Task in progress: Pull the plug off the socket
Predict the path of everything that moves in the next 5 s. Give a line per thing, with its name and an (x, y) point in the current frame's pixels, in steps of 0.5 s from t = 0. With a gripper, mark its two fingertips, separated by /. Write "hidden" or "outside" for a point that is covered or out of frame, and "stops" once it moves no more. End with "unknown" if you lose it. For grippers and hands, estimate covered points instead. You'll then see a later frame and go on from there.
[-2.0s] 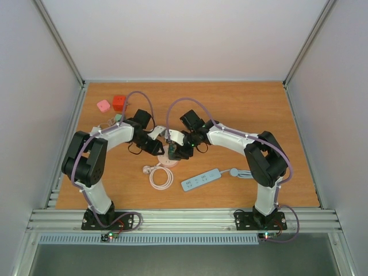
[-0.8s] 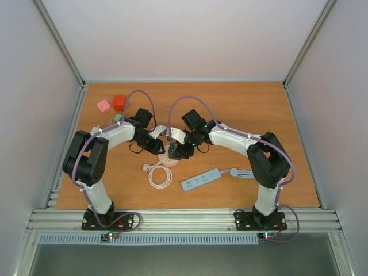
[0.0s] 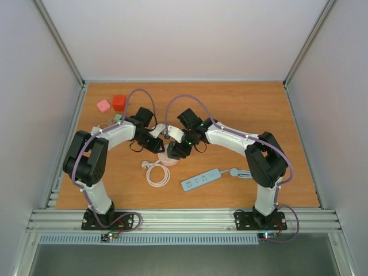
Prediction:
dark green cube plug: (173, 151) (174, 151) (175, 152) (177, 155) (178, 155) (178, 154) (178, 154) (179, 153) (181, 152) (181, 152) (177, 148)
robot's left gripper: (160, 149)/(164, 152) (161, 148)/(165, 150) (153, 135)/(163, 146) (161, 156)/(163, 169) (169, 159)/(168, 170) (170, 161)/(168, 169) (170, 162)/(169, 169) (171, 162)/(170, 168) (171, 160)/(170, 165) stops
robot's right gripper: (173, 156)/(173, 144) (174, 156)/(174, 144) (175, 158)/(175, 146) (178, 160)/(177, 148) (178, 161)/(177, 149) (178, 160)/(177, 148) (178, 160)/(177, 148) (179, 160)/(177, 148) (180, 156)/(179, 144) (181, 159)/(179, 146) (176, 153)/(176, 141)

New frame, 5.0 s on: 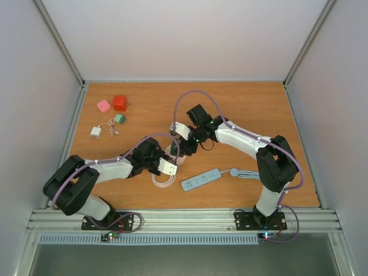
dark green cube plug: (177, 148) (176, 148) (186, 130) (183, 114) (183, 114) (183, 114) (175, 117) (155, 123) (137, 132) (125, 140) (123, 141)
robot's left gripper: (172, 160)/(171, 165) (171, 158)/(170, 166) (173, 132)/(177, 155) (168, 110)/(182, 130) (173, 109)/(185, 125) (177, 111)/(185, 122) (169, 111)/(178, 122) (145, 120)/(155, 128) (122, 133)/(133, 138) (118, 139)/(130, 143) (118, 140)/(130, 144)
robot's right gripper: (177, 154)/(177, 141) (176, 152)/(176, 140) (185, 133)/(188, 124) (182, 116)/(188, 110) (181, 116)/(186, 112) (181, 116)/(186, 111) (180, 116)/(187, 108) (173, 121)/(180, 109) (161, 159)/(160, 141) (157, 174)/(151, 156) (146, 162)/(143, 144)

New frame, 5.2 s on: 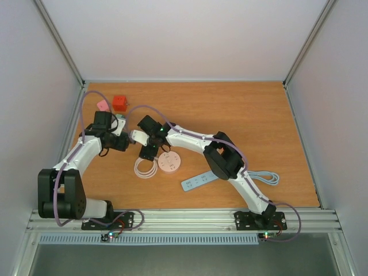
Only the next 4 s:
dark green cube plug: (122, 141) (124, 143) (125, 142) (126, 141) (126, 142) (122, 143) (111, 146) (107, 148) (108, 148)
round pink socket with cord: (169, 162) (160, 157) (175, 155) (203, 152) (217, 148) stops
robot's left gripper: (117, 140)/(129, 144) (118, 141)/(130, 145) (119, 141)/(130, 145) (120, 140)/(131, 144) (120, 141)/(131, 145) (120, 141)/(131, 145) (102, 147)/(114, 150) (98, 149)/(117, 153) (92, 125)/(112, 130)
robot's right gripper: (146, 157)/(144, 139) (166, 136)/(171, 121) (195, 143)/(201, 129) (221, 141)/(230, 129) (241, 142)/(252, 132) (238, 132)/(250, 121) (235, 122)/(247, 111) (230, 118)/(242, 107) (228, 103)/(241, 93)

